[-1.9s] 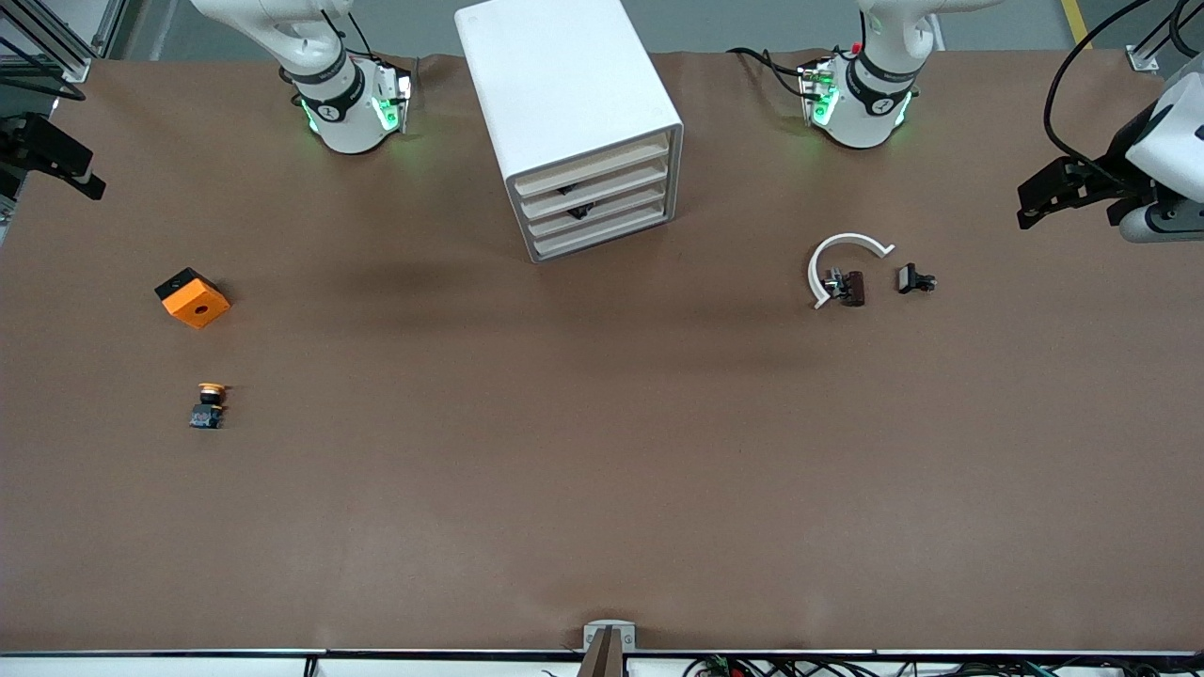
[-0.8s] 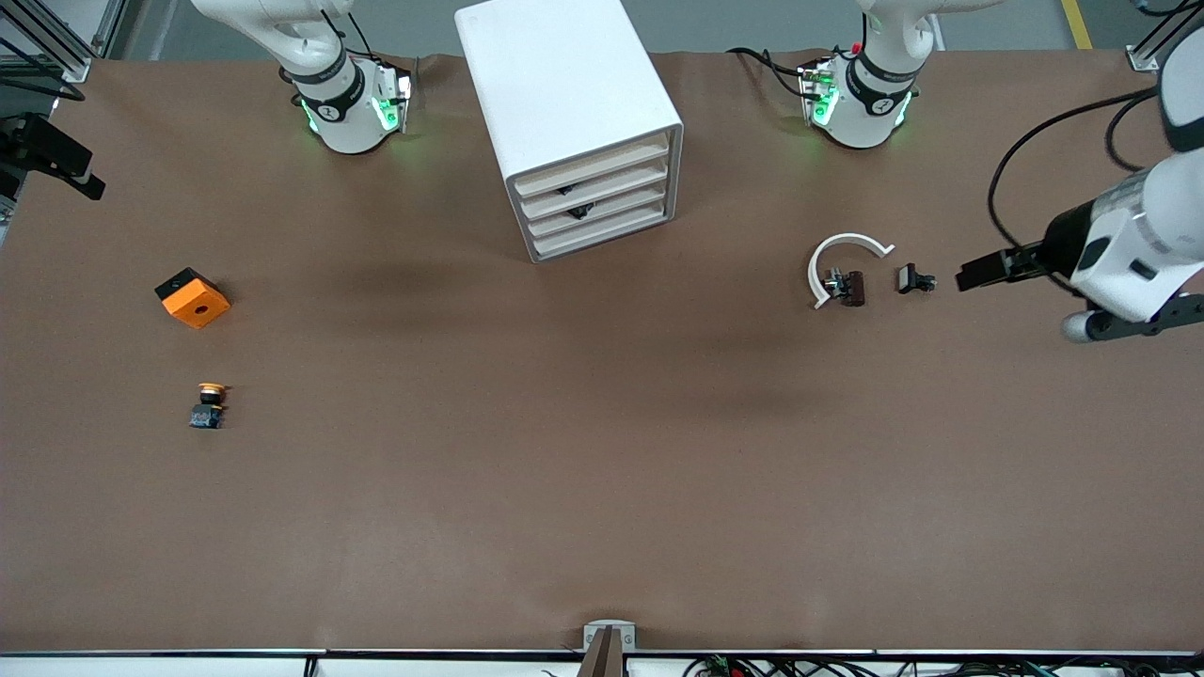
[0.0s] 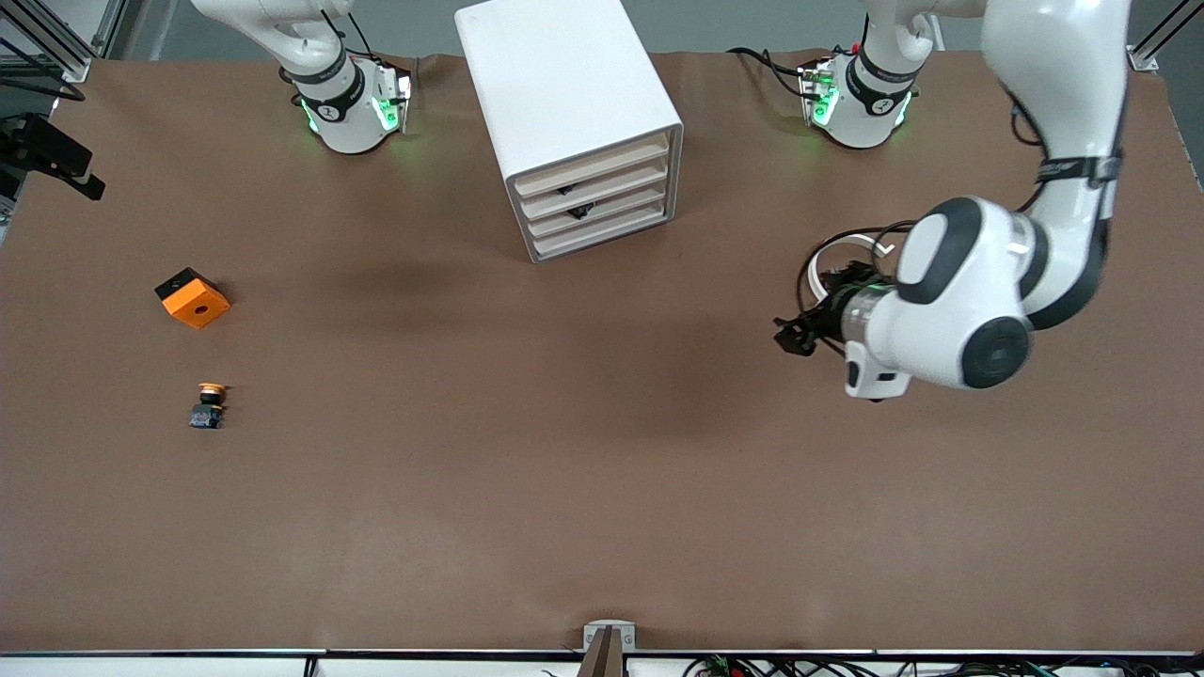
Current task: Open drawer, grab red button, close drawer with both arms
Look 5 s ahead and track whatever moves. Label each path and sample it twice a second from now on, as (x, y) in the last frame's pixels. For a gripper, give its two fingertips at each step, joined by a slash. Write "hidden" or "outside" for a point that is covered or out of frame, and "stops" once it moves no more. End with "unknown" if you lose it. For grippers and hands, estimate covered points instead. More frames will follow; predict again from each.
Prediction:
white drawer: (583, 147) (583, 147) (583, 147) (583, 147) (583, 147) (583, 148) (584, 150) (585, 153) (592, 172) (601, 202) (606, 216)
red push button: (572, 184) (572, 184) (572, 184) (572, 184) (572, 184) (572, 185) (573, 186) (574, 187) (580, 203) (593, 234) (598, 248)
robot's left gripper: (782, 321)/(824, 280) (715, 314)/(730, 261) (665, 253)/(674, 208) (642, 237)/(649, 199) (618, 216)/(620, 191) (611, 201)/(610, 181) (609, 192)/(608, 185) (607, 189)/(607, 184) (618, 217)/(617, 212) (627, 254)/(627, 249) (633, 281)/(633, 269)
robot's right gripper: (19, 190)/(99, 193) (19, 190)/(99, 193) (19, 190)/(99, 193) (17, 190)/(97, 193) (39, 205)/(115, 209) (90, 258)/(159, 262) (88, 261)/(157, 266) (85, 261)/(154, 266) (116, 258)/(180, 274) (279, 241)/(337, 272) (407, 232)/(454, 271)

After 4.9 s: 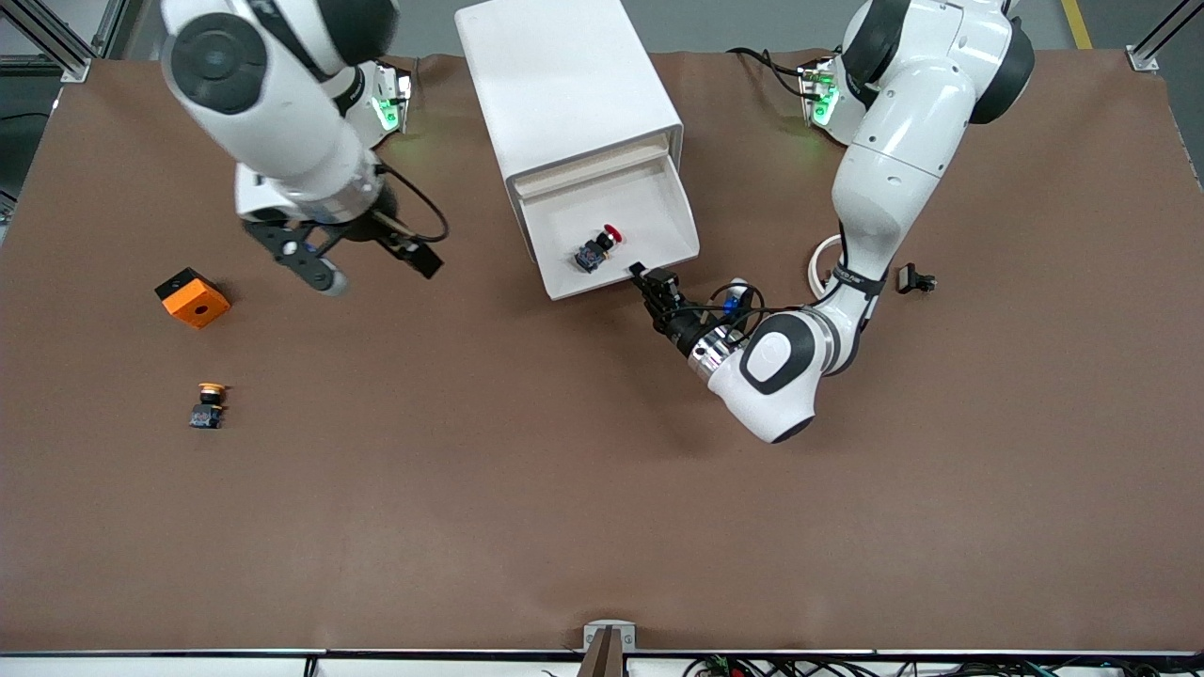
robot's left gripper: (632, 270)/(632, 264) (647, 317)/(647, 283) (696, 356)/(702, 309) (733, 355)/(745, 299) (809, 378)/(823, 316) (866, 380)/(893, 320) (875, 364)/(928, 320) (864, 362)/(925, 330) (850, 354)/(913, 333) (837, 346)/(900, 332) (813, 339)/(876, 334)
robot's right gripper: (376, 231)/(426, 269) (481, 234)/(525, 273) (536, 233)/(580, 269) (559, 242)/(601, 275) (562, 243)/(604, 275) (567, 247)/(609, 278) (567, 248)/(609, 279) (569, 249)/(607, 277) (572, 252)/(605, 276) (576, 250)/(608, 273) (580, 247)/(611, 268)

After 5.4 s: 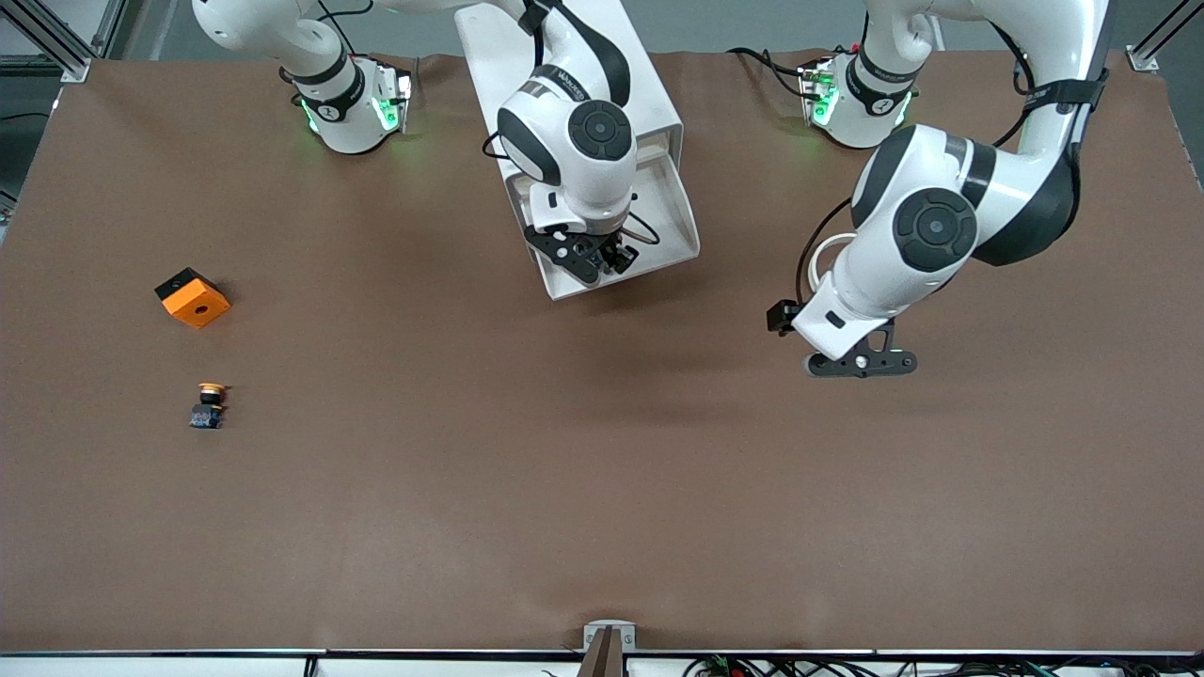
white drawer: (606, 216) (606, 216) (606, 216) (606, 216) (606, 216) (605, 216) (604, 212) (596, 187) (588, 161) (583, 147) (583, 147)
red push button: (608, 248) (608, 248) (602, 252) (457, 287) (311, 351) (255, 386) (258, 388) (256, 393) (255, 398) stops
robot's left gripper: (783, 330)/(844, 329) (769, 324)/(829, 324) (762, 320)/(822, 321) (739, 312)/(797, 317) (690, 319)/(744, 319) (652, 303)/(703, 298) (627, 283)/(677, 276) (599, 240)/(648, 232) (586, 210)/(634, 200) (586, 210)/(634, 199) (607, 256)/(655, 241)
robot's right gripper: (581, 249)/(608, 268) (585, 253)/(603, 266) (577, 257)/(595, 271) (442, 293)/(466, 305) (292, 368)/(319, 372) (237, 398)/(260, 400) (245, 400)/(266, 402) (253, 405)/(274, 408) (243, 408)/(263, 412) (241, 415)/(261, 418) (228, 416)/(262, 421)

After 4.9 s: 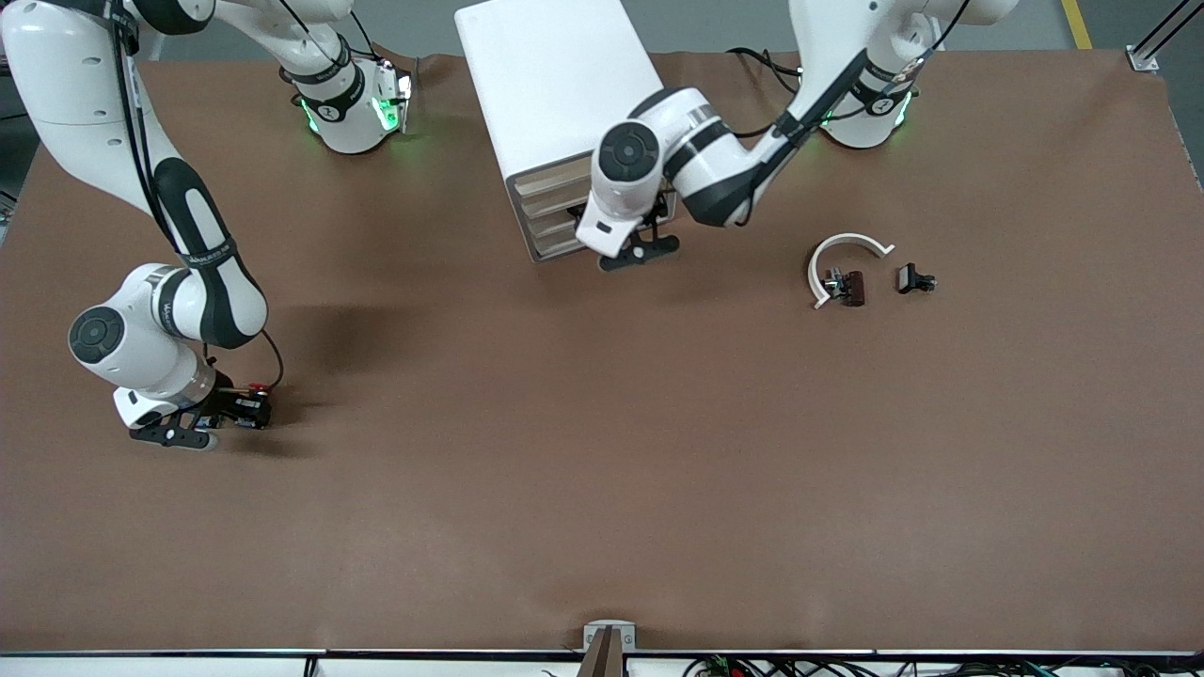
robot's left gripper: (596, 237)/(643, 223) (638, 311)/(688, 291) (703, 356)/(756, 334) (825, 375)/(883, 356) (923, 369)/(988, 354) (980, 339)/(1054, 324) (996, 272)/(1072, 262) (1003, 224)/(1078, 220) (996, 206)/(1073, 203) (1003, 197)/(1082, 193) (1020, 193)/(1101, 189)
robot's right gripper: (236, 416)/(262, 420) (214, 415)/(261, 420) (171, 417)/(223, 421) (89, 365)/(150, 368) (30, 338)/(102, 341) (17, 329)/(91, 335) (17, 276)/(93, 291) (1, 244)/(80, 258) outside/(75, 254) outside/(59, 244) outside/(69, 225)

